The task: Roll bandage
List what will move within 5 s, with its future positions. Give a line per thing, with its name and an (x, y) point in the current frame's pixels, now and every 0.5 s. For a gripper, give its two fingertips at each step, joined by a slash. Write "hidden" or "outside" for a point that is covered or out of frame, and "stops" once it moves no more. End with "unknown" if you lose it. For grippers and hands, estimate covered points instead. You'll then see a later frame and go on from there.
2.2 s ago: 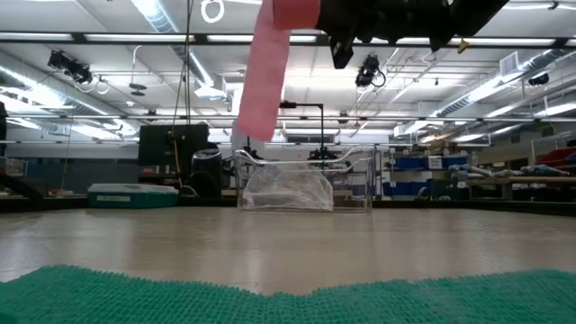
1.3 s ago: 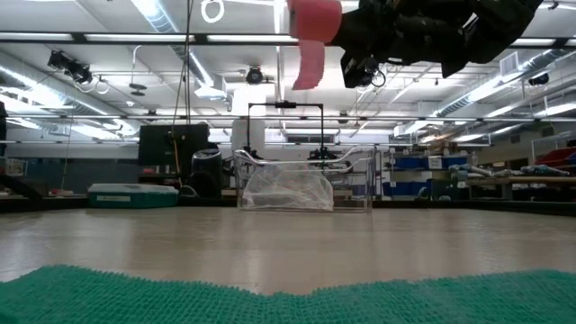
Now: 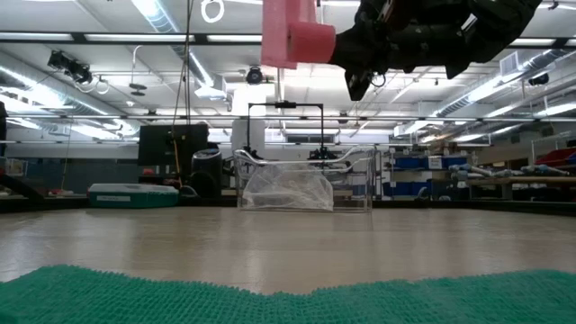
pink bandage roll: (295, 32) (293, 30) (290, 28) (291, 24) (292, 26) (292, 32) (292, 36) (295, 38) (302, 36) (307, 36) (307, 38)
robot's left gripper: outside outside outside outside (311, 3)/(312, 4) (305, 19)/(303, 24) (303, 7)/(300, 13) (285, 23)/(285, 34) (277, 24)/(276, 39) (272, 21)/(272, 37) (278, 8)/(279, 24)
robot's right gripper: (310, 53)/(310, 53) (303, 45)/(303, 45) (302, 40)/(302, 40) (303, 35)/(303, 35) (306, 32)/(306, 32) (306, 41)/(306, 41) (306, 44)/(306, 44) (308, 46)/(308, 46) (317, 37)/(317, 37) stops

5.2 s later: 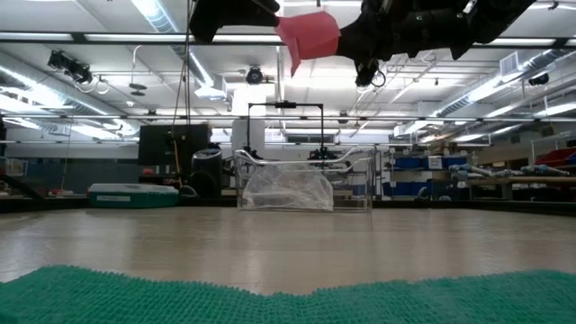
pink bandage roll: (307, 39) (306, 33) (305, 28) (305, 24) (305, 20) (308, 36) (313, 65) (318, 95) (322, 87) (312, 86) (315, 86)
robot's left gripper: (277, 10)/(277, 24) (281, 21)/(281, 23) (279, 4)/(279, 4) outside outside outside/(277, 9) (274, 21)/(267, 24) (277, 37)/(281, 38) (293, 37)/(297, 32) (292, 47)/(294, 42) (296, 41)/(297, 34)
robot's right gripper: (319, 43)/(319, 43) (319, 38)/(319, 38) (319, 38)/(319, 38) (318, 35)/(318, 35) (317, 31)/(317, 31) (317, 35)/(317, 35) (317, 36)/(317, 36) (317, 16)/(317, 16) outside (317, 8)/(317, 8) (317, 3)/(317, 3)

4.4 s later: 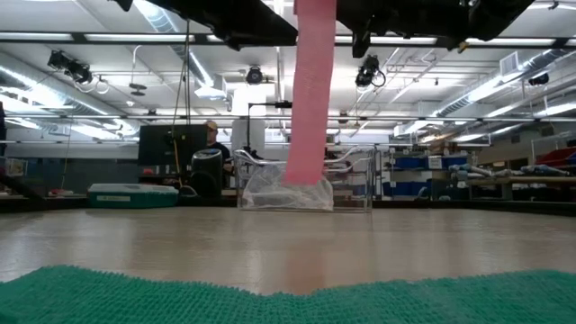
pink bandage roll: (311, 86) (317, 88) (309, 76) (308, 76) (311, 71) (314, 65) (311, 60) (312, 47) (315, 39) (315, 35) (315, 32)
robot's left gripper: (294, 43)/(296, 37) (293, 46)/(294, 40) (305, 40)/(308, 33) (306, 61)/(306, 61) (301, 62)/(301, 62) (305, 45)/(305, 46) (304, 32)/(311, 35) (302, 13)/(313, 13) (306, 4)/(316, 3) outside outside
robot's right gripper: (317, 4)/(317, 4) (316, 9)/(316, 9) outside outside outside (320, 9)/(320, 9) (319, 11)/(319, 11) (320, 7)/(320, 7) (320, 13)/(320, 13) (319, 27)/(319, 27) (319, 33)/(319, 33)

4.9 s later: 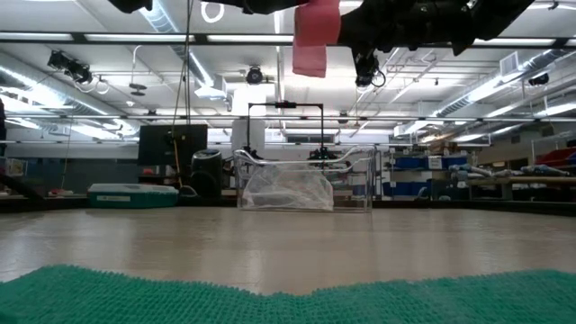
pink bandage roll: (315, 32) (315, 32) (315, 32) (315, 33) (316, 35) (316, 33) (316, 29) (317, 29) (318, 26) (320, 27) (328, 22)
robot's left gripper: outside outside outside outside (286, 19)/(295, 26) (276, 49)/(287, 55) (290, 60)/(299, 62) (302, 57)/(302, 58) (291, 21)/(292, 21) outside outside
robot's right gripper: (319, 31)/(319, 31) (319, 36)/(319, 36) (319, 36)/(319, 36) (319, 36)/(319, 36) (319, 39)/(319, 39) (320, 31)/(320, 31) (320, 25)/(320, 25) (319, 31)/(319, 31) (320, 34)/(320, 34) (321, 43)/(321, 43) (328, 42)/(328, 42)

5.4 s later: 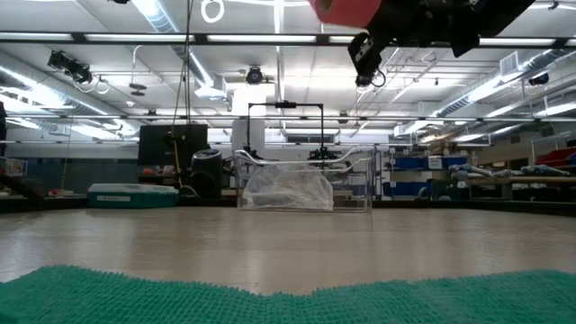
pink bandage roll: (344, 4) (327, 31) (318, 42) (318, 41) (318, 35) (319, 21) (321, 5) stops
robot's left gripper: outside outside outside outside outside outside outside outside outside (314, 12)/(314, 12) (312, 18)/(312, 18)
robot's right gripper: (344, 6)/(344, 6) (330, 47)/(330, 47) (324, 70)/(324, 70) (327, 68)/(327, 68) (325, 56)/(325, 56) (324, 33)/(324, 33) (324, 8)/(324, 8) (322, 1)/(322, 1) outside outside outside

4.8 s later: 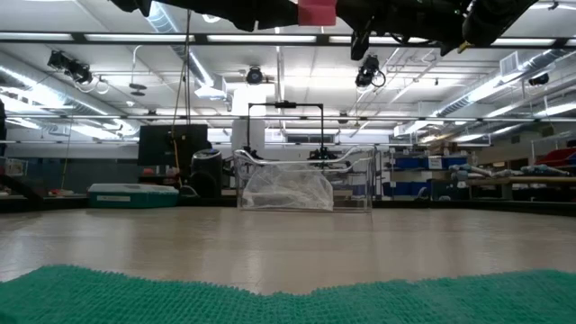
pink bandage roll: (317, 6) (319, 4) (315, 22) (318, 36) (329, 50) (342, 64) (356, 77) (327, 59) (319, 62) (311, 60) (304, 52)
robot's left gripper: (312, 18)/(312, 19) (311, 14)/(313, 15) (306, 29)/(309, 32) (296, 60)/(298, 61) (285, 76)/(287, 73) (272, 95)/(274, 96) (283, 55)/(285, 54) (286, 36)/(290, 33) (285, 46)/(289, 45) (287, 35)/(290, 33) (291, 32)/(291, 32)
robot's right gripper: outside outside outside (319, 7)/(319, 7) (319, 19)/(319, 19) (336, 67)/(336, 67) (344, 57)/(344, 57) (321, 39)/(321, 39) (310, 42)/(310, 42) (310, 31)/(309, 35) (314, 18)/(309, 36)

